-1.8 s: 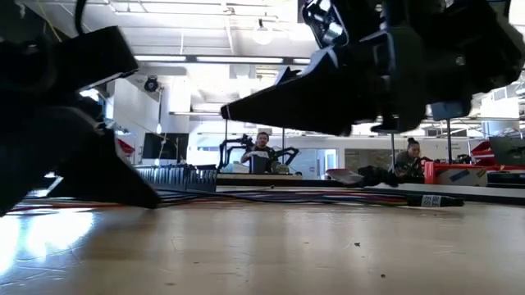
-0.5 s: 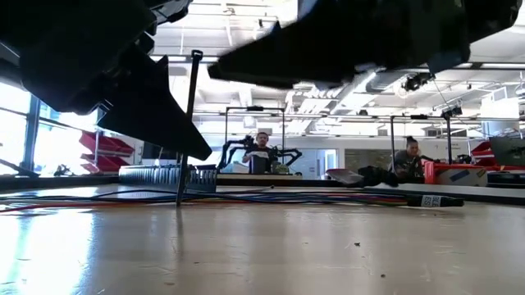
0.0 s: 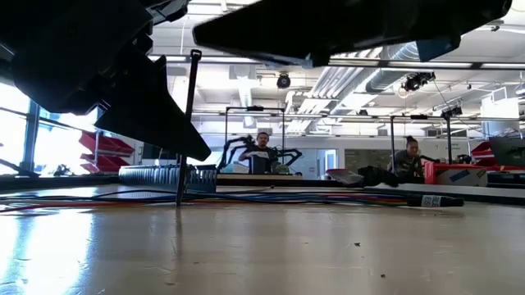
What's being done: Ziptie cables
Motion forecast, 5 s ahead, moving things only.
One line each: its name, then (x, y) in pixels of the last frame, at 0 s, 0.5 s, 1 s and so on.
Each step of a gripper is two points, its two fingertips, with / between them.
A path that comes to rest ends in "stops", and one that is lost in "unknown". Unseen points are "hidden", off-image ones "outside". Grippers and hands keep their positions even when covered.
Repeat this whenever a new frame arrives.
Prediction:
black zip tie: (187, 135) (174, 129) (174, 129) (172, 139) (171, 143) (172, 147) (162, 154) (181, 152) (175, 149) (169, 149) (162, 162)
robot's left gripper: (210, 151)/(210, 151) (199, 148)/(199, 148) (200, 149)/(200, 149) (200, 149)/(200, 149) (201, 148)/(201, 148) (202, 143)/(202, 143) (197, 157)/(197, 157) (216, 150)/(216, 150) (184, 93)/(184, 93) (187, 132)/(187, 132) (175, 168)/(175, 168)
robot's right gripper: (194, 37)/(194, 37) (188, 4)/(188, 4) (188, 29)/(188, 29) (182, 28)/(182, 28) (160, 30)/(160, 30) (172, 67)/(172, 67) (169, 52)/(169, 56) (163, 89)/(164, 91) (160, 74)/(160, 74) (159, 74)/(160, 77) (175, 74)/(187, 88)

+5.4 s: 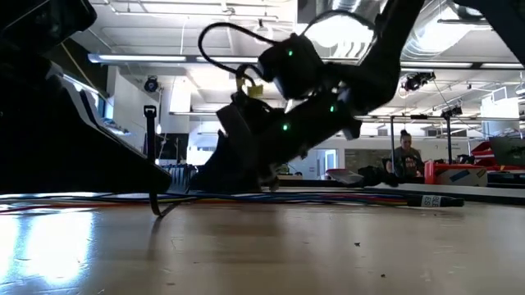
black zip tie: (153, 171) (154, 172) (155, 171) (155, 170) (157, 166) (161, 159) (165, 151) (160, 147) (149, 153) (143, 159) (140, 162)
robot's left gripper: (173, 182)/(173, 182) (175, 183)/(175, 183) (175, 183)/(175, 183) (175, 183)/(175, 183) (174, 179)/(174, 179) (173, 145)/(173, 145) (184, 152)/(184, 152) (179, 166)/(179, 166) (161, 147)/(161, 147) (153, 164)/(153, 164) (157, 165)/(157, 165)
robot's right gripper: (189, 184)/(203, 192) (184, 189)/(197, 195) (182, 191)/(191, 195) (185, 193)/(186, 193) (185, 175)/(185, 175) (185, 139)/(185, 139) (188, 117)/(188, 117) (174, 119)/(174, 119) (183, 143)/(184, 142) (182, 190)/(198, 193) (166, 187)/(175, 191)

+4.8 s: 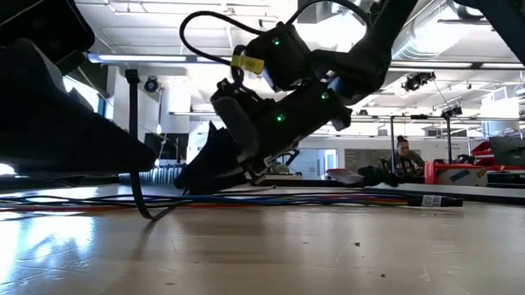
black zip tie: (139, 162) (144, 159) (143, 144) (155, 140) (155, 138) (153, 136) (156, 135) (156, 131) (153, 128) (152, 116) (152, 113)
multicolored cable bundle: (230, 200) (230, 200) (229, 193) (229, 192) (228, 194) (228, 195) (228, 195) (227, 192) (226, 186) (226, 185) (226, 190)
robot's left gripper: (155, 165)/(155, 165) (158, 164)/(158, 164) (139, 134)/(139, 134) (168, 130)/(168, 130) (154, 125)/(154, 125) (160, 127)/(160, 127) (172, 130)/(172, 130) (166, 133)/(166, 133) (155, 131)/(155, 131) (170, 128)/(170, 128) (163, 93)/(162, 92)
robot's right gripper: (176, 183)/(189, 190) (170, 198)/(171, 199) (152, 141)/(152, 141) (145, 128)/(145, 128) (153, 131)/(153, 131) (146, 114)/(146, 114) (147, 113)/(147, 113) (147, 89)/(147, 89) (152, 89)/(152, 89) (148, 75)/(148, 75) (146, 73)/(146, 73)

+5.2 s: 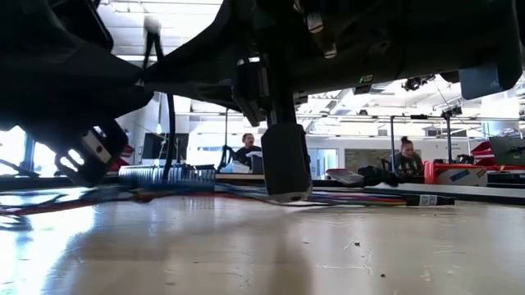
black zip tie: (152, 113) (152, 130) (152, 136) (158, 139) (155, 139) (152, 139) (146, 136) (140, 129) (140, 124) (138, 117) (143, 111)
multicolored cable bundle: (226, 193) (227, 199) (228, 203) (228, 205) (228, 204) (228, 203) (228, 204) (228, 205) (228, 201) (227, 188) (227, 197)
robot's left gripper: (150, 102)/(143, 88) (170, 126)/(154, 103) (178, 121)/(166, 104) (177, 111)/(173, 103) (186, 111)/(186, 111) (180, 108)/(180, 108) (172, 101)/(172, 101) (166, 83)/(166, 83) (165, 89)/(165, 89) (158, 91)/(158, 91) (175, 100)/(175, 100)
robot's right gripper: (148, 79)/(148, 79) (148, 83)/(148, 83) (150, 95)/(150, 95) (151, 95)/(151, 95) (150, 93)/(150, 93) (146, 80)/(146, 80) (142, 89)/(143, 82) (159, 123)/(160, 106) (155, 124)/(155, 122) (150, 88)/(150, 88) (143, 95)/(143, 95)

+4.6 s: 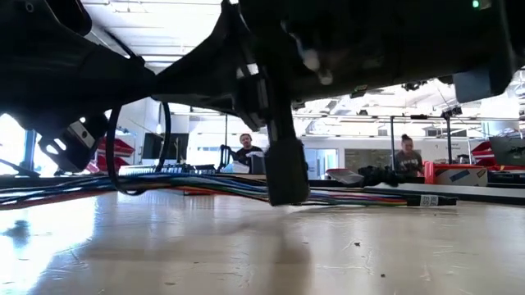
black zip tie: (138, 116) (144, 110) (155, 131) (167, 152) (167, 138) (162, 156) stops
multicolored cable bundle: (227, 186) (227, 198) stops
robot's left gripper: (159, 91)/(159, 91) (175, 100)/(175, 100) (168, 106)/(168, 106) (199, 124)/(199, 124) (194, 124)/(194, 124) (193, 131)/(193, 131) (196, 130)/(196, 130) stops
robot's right gripper: (149, 90)/(149, 90) (145, 99)/(145, 98) (195, 121)/(197, 87) (227, 67)/(238, 90) (173, 79)/(196, 102) (166, 50)/(198, 96) (186, 102)/(209, 119) (190, 105)/(205, 115) (182, 98)/(205, 114) (186, 120)/(208, 131) (186, 94)/(188, 96)

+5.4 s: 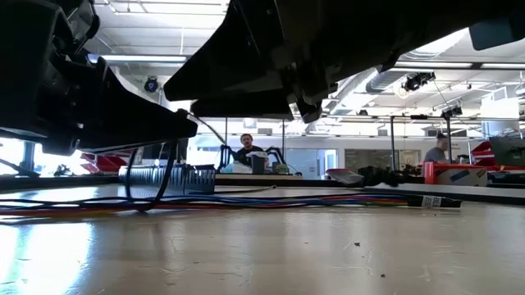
black zip tie: (164, 154) (164, 153) (162, 151) (155, 149) (162, 154) (168, 160) (170, 150) (167, 144) (163, 144) (143, 157) (139, 157)
robot's left gripper: (196, 131)/(196, 131) (195, 130)/(195, 130) (192, 130)/(193, 130) (168, 126)/(170, 122) (172, 61)/(173, 64) (212, 110)/(200, 130) (204, 122)/(191, 135) (199, 125)/(198, 126) (178, 137)/(178, 137) (174, 146)/(174, 146) (176, 143)/(176, 143)
robot's right gripper: (168, 93)/(192, 109) (188, 117)/(207, 126) (195, 114)/(195, 114) (193, 106)/(193, 106) (193, 121)/(193, 121) (195, 129)/(195, 129) (199, 103)/(199, 103) (205, 114)/(205, 114) (235, 147)/(235, 147) (254, 92)/(254, 92) (161, 147)/(184, 130)

